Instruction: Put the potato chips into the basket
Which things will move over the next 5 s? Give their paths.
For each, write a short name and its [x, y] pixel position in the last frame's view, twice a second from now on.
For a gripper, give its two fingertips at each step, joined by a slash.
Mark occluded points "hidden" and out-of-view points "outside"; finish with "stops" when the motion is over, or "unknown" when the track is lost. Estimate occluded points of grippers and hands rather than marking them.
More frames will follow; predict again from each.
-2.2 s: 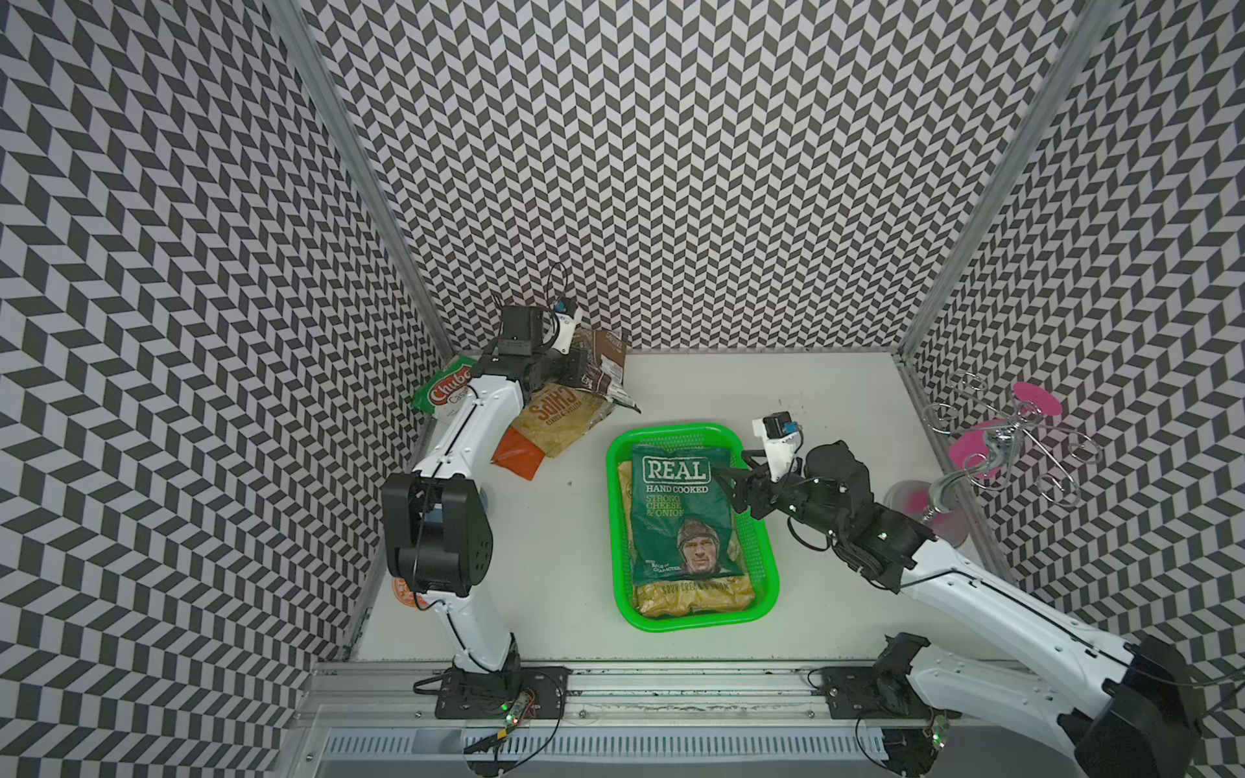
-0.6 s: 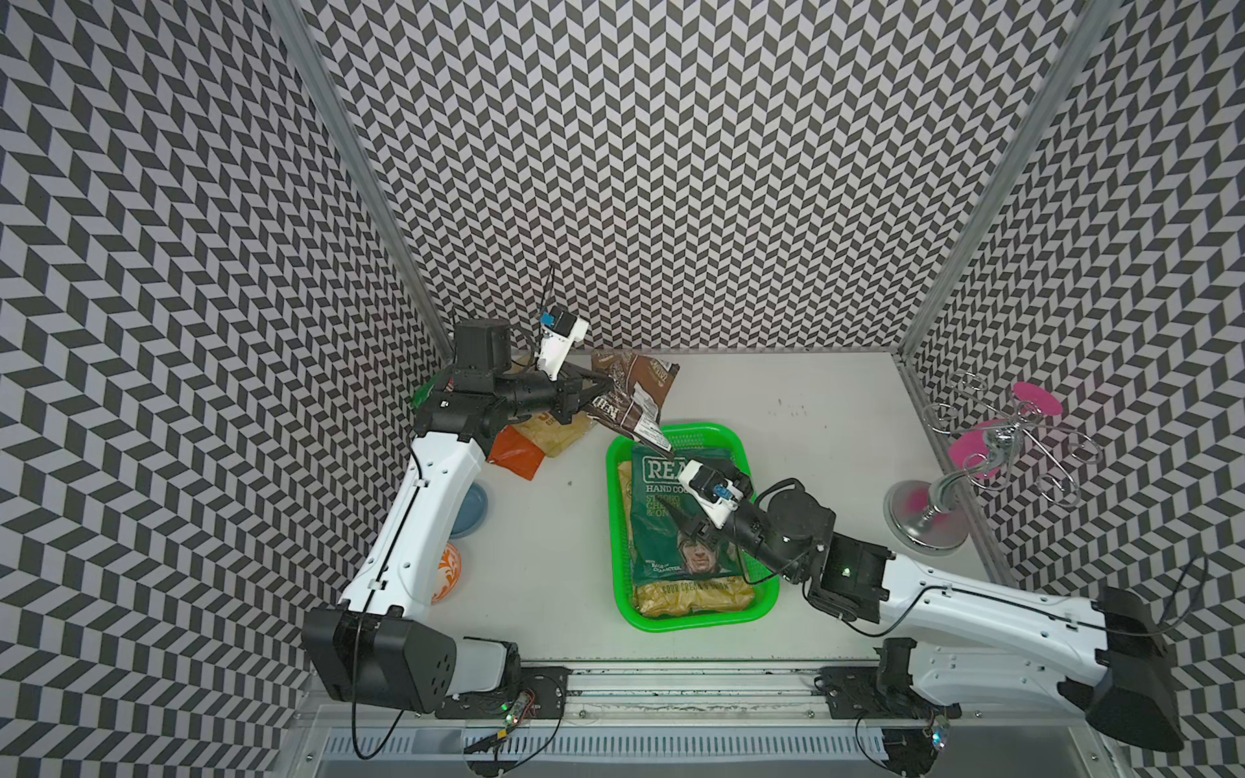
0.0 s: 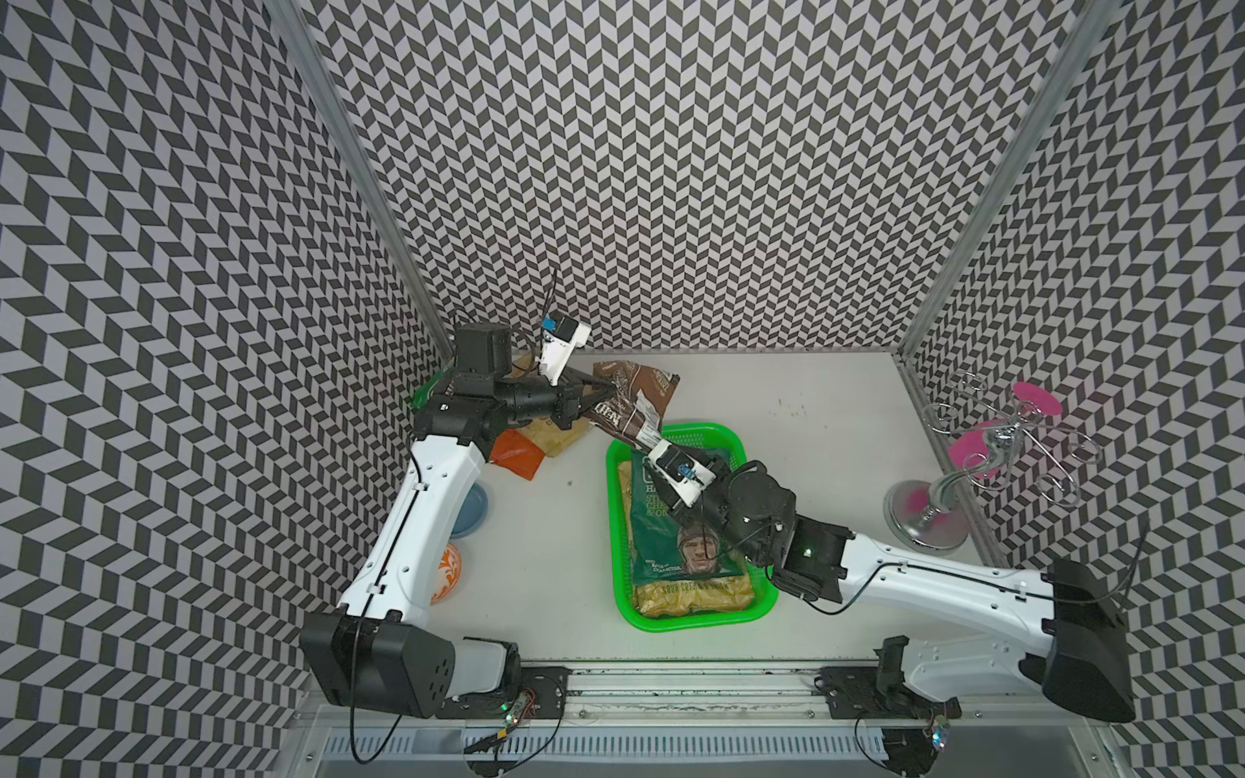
brown Kettle potato chips bag: [630, 399] [630, 407] [663, 452] [668, 458] [664, 457] [667, 443] [667, 444] [678, 463] [685, 519] [687, 550] [689, 558]
robot's left gripper: [614, 387]/[615, 388] [610, 387]/[615, 391] [571, 312]/[611, 356] [630, 370]/[651, 426] [639, 371]/[659, 436] [642, 392]/[660, 455] [650, 422]/[654, 432] [656, 429]/[656, 431] [672, 493]/[672, 494] [672, 528]/[672, 529] [672, 522]/[672, 523]
robot's right gripper: [645, 464]/[663, 444] [665, 437]/[666, 436] [690, 392]/[692, 390] [692, 390]/[694, 389] [682, 394]/[684, 392] [689, 377]/[690, 376] [691, 380]/[692, 379] [715, 415]/[716, 413] [731, 482]/[732, 481] [730, 519]/[730, 518] [726, 512]/[727, 511]

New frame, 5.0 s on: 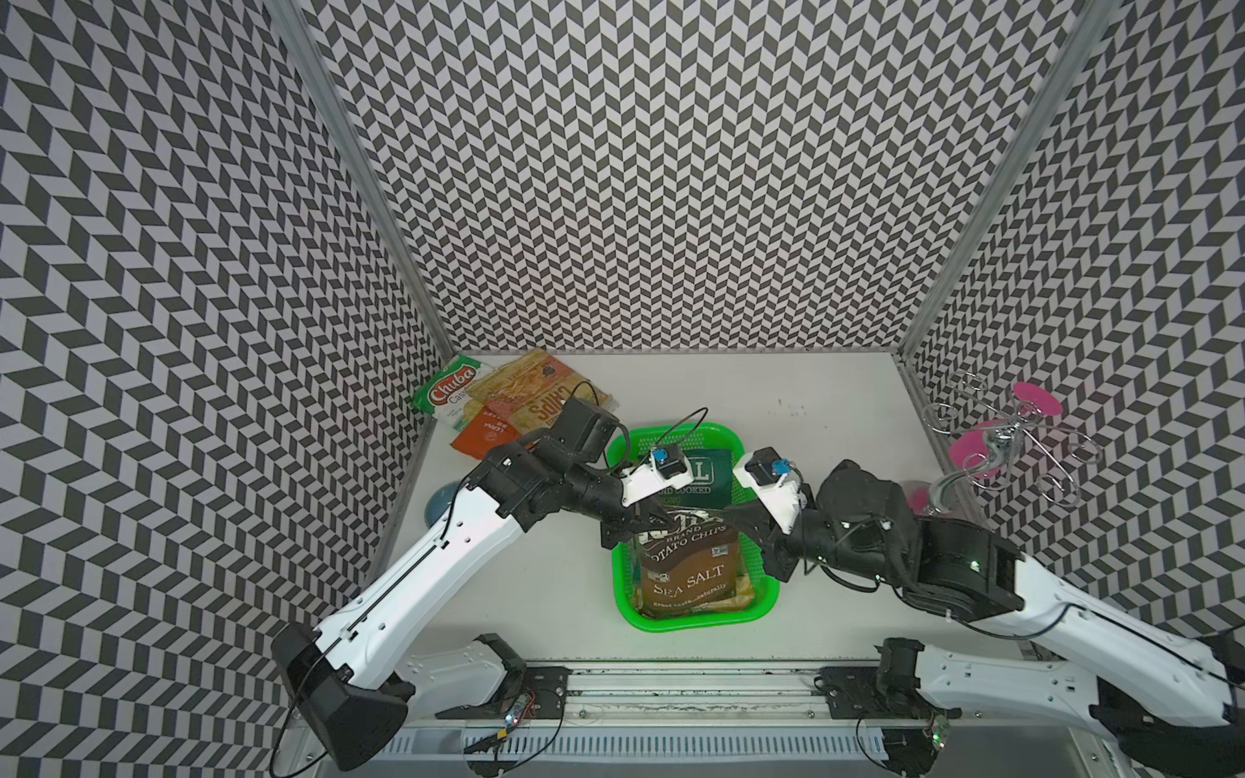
brown Kettle potato chips bag: [689, 558] [691, 531] stops
robot's left gripper: [672, 522]/[672, 523] [628, 432]/[653, 463] [627, 408]/[653, 440] [669, 435]/[685, 465] [645, 436]/[666, 459] [636, 447]/[658, 468] [630, 437]/[656, 461] [618, 377]/[651, 410] [541, 387]/[580, 398] [522, 409]/[555, 403] [512, 417]/[542, 408]
robot's right gripper: [726, 512]/[727, 511] [710, 452]/[725, 443] [707, 428]/[750, 410] [713, 480]/[741, 467] [684, 460]/[706, 453] [673, 469]/[694, 462] [674, 455]/[701, 447] [691, 429]/[719, 417] [718, 453]/[750, 442] stops

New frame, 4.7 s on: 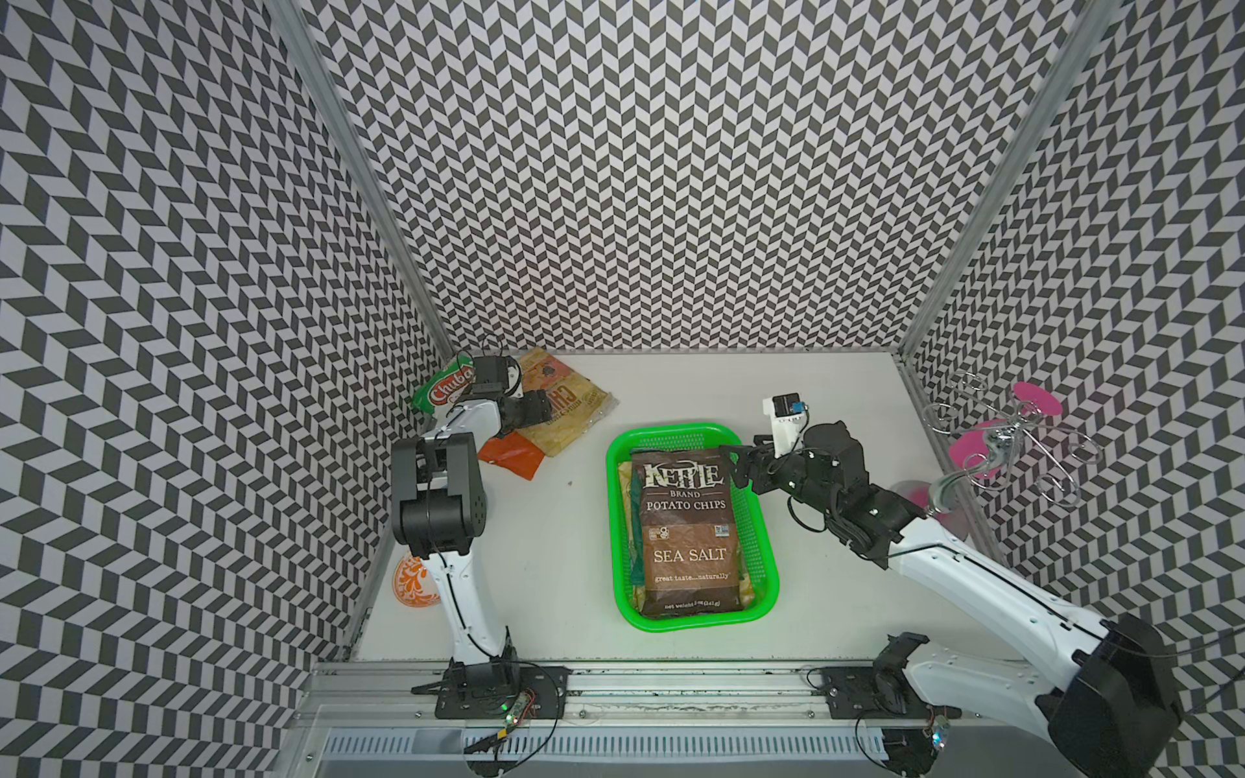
golden yellow CHIPS bag: [551, 403] [551, 403] [551, 403] [551, 403] [551, 403] [551, 401] [554, 397] [568, 369] [582, 340] [635, 371] [669, 467]
robot's left gripper: [519, 415]/[550, 407] [504, 417]/[535, 406] [503, 420]/[530, 408] [505, 422]/[530, 409] [506, 422]/[530, 409] [519, 410]/[519, 410] [521, 395]/[523, 394] [519, 366]/[521, 365] [553, 326]/[555, 326] [607, 344]/[609, 345] [638, 442]/[640, 443]
robot's right gripper: [720, 448]/[754, 439] [720, 447]/[754, 438] [715, 440]/[748, 431] [711, 439]/[743, 430] [711, 436]/[743, 427] [710, 437]/[741, 427] [709, 438]/[740, 428] [712, 436]/[743, 425] [728, 430]/[762, 421] [778, 436]/[816, 438] [791, 433]/[829, 436]

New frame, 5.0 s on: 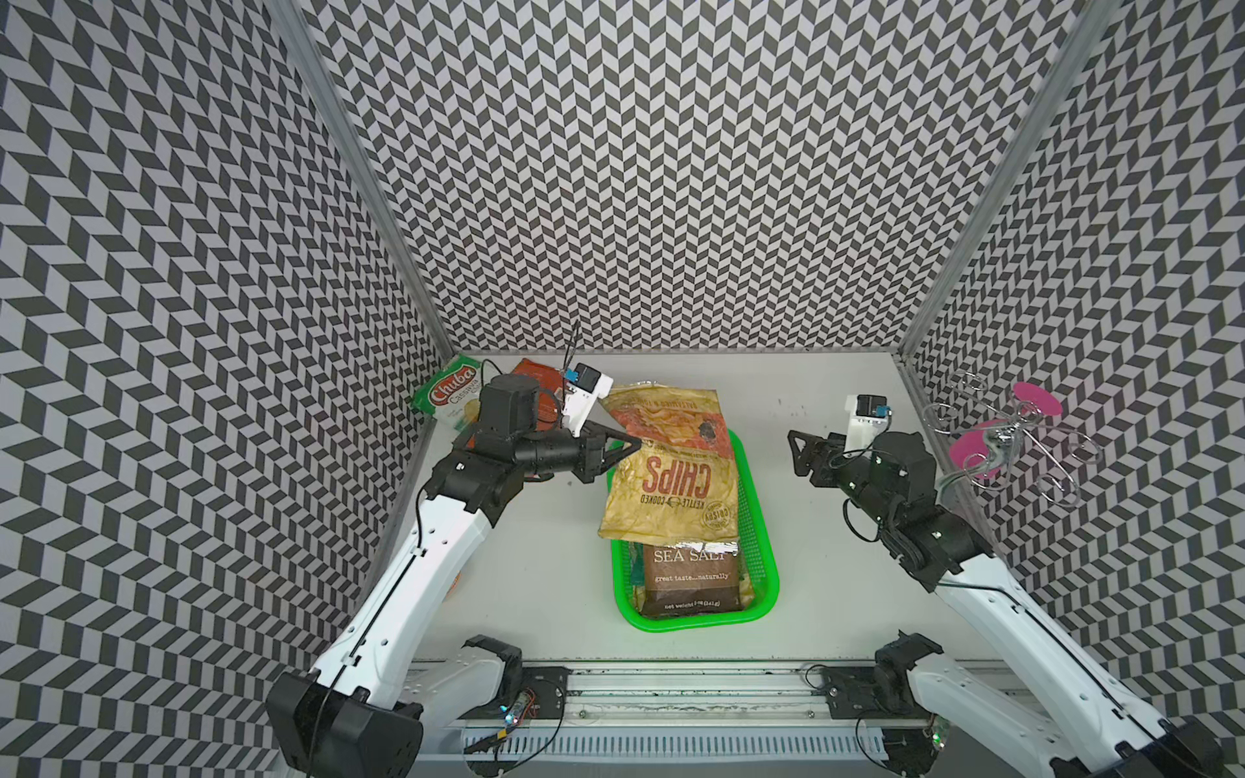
golden yellow CHIPS bag: [669, 467] [679, 498] [686, 519] stops
robot's left gripper: [638, 442]/[640, 443] [655, 481]/[657, 482] [646, 463]/[670, 480] [652, 431]/[670, 451] [659, 501]/[672, 526] [665, 531]/[676, 558] [613, 432]/[636, 459] [549, 424]/[577, 440] [534, 418]/[560, 432] [540, 422]/[548, 426] [546, 426]/[550, 428]
robot's right gripper: [791, 433]/[829, 436] [785, 439]/[822, 442] [755, 453]/[784, 450] [711, 493]/[733, 486] [697, 497]/[719, 489] [683, 482]/[706, 475] [698, 451]/[725, 438] [713, 452]/[743, 440] stops

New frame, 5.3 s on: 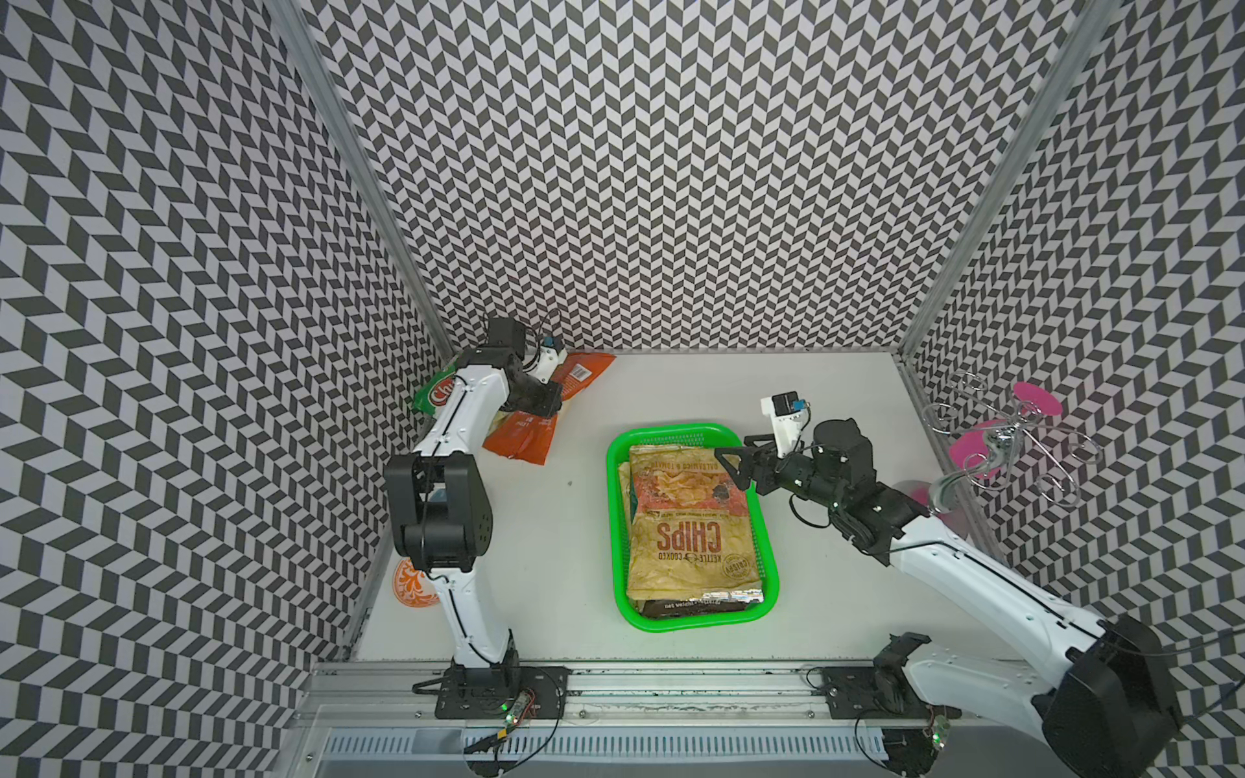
orange and cream cassava chips bag: [547, 405] [591, 393] [626, 399] [663, 422] [669, 423] [676, 423] [690, 416] stops
robot's left gripper: [554, 405]/[559, 406] [582, 391]/[585, 393] [607, 407]/[607, 408] [636, 432]/[635, 434] [641, 436]/[640, 438] [644, 436]/[643, 438] [610, 395]/[630, 425] [618, 396]/[634, 441] [633, 416]/[643, 469] [630, 409]/[647, 461] [635, 408]/[650, 462]
robot's right gripper: [715, 452]/[743, 441] [708, 464]/[731, 450] [707, 462]/[714, 445] [712, 433]/[711, 413] [706, 416]/[695, 410] [700, 411]/[695, 408] [727, 413]/[727, 412] [722, 406]/[722, 405] [716, 418]/[716, 418] [718, 403]/[719, 403] [715, 399]/[716, 399]

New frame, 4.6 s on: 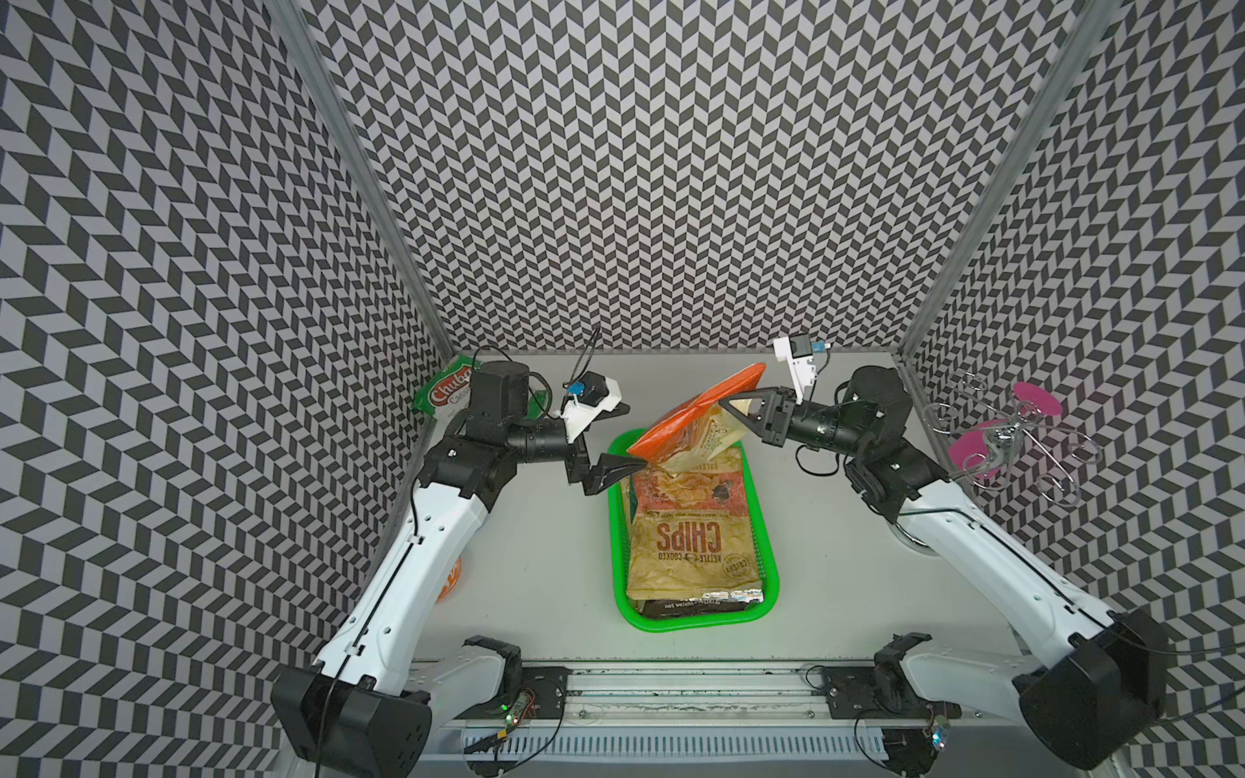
orange and cream cassava chips bag: [696, 420] [693, 418] [690, 443] [691, 477] [697, 509] [700, 516] [706, 525] [712, 536] [707, 539] [699, 537] [688, 524]
robot's left gripper: [630, 410]/[646, 462] [637, 406]/[653, 459] [650, 409]/[650, 410] [656, 451]/[656, 452] [664, 499]/[664, 500] [665, 505]/[665, 506] [669, 527]/[669, 528] [673, 540]/[673, 541] [670, 539]/[670, 541] [664, 514]/[664, 515] [620, 454]/[638, 478]
robot's right gripper: [719, 400]/[719, 399] [715, 400]/[715, 400] [717, 415]/[718, 414] [736, 470]/[736, 470] [740, 512]/[740, 512] [741, 518]/[742, 518] [752, 531]/[752, 531] [756, 548]/[756, 547] [748, 547]/[748, 547] [735, 527]/[735, 526] [713, 481]/[732, 477]

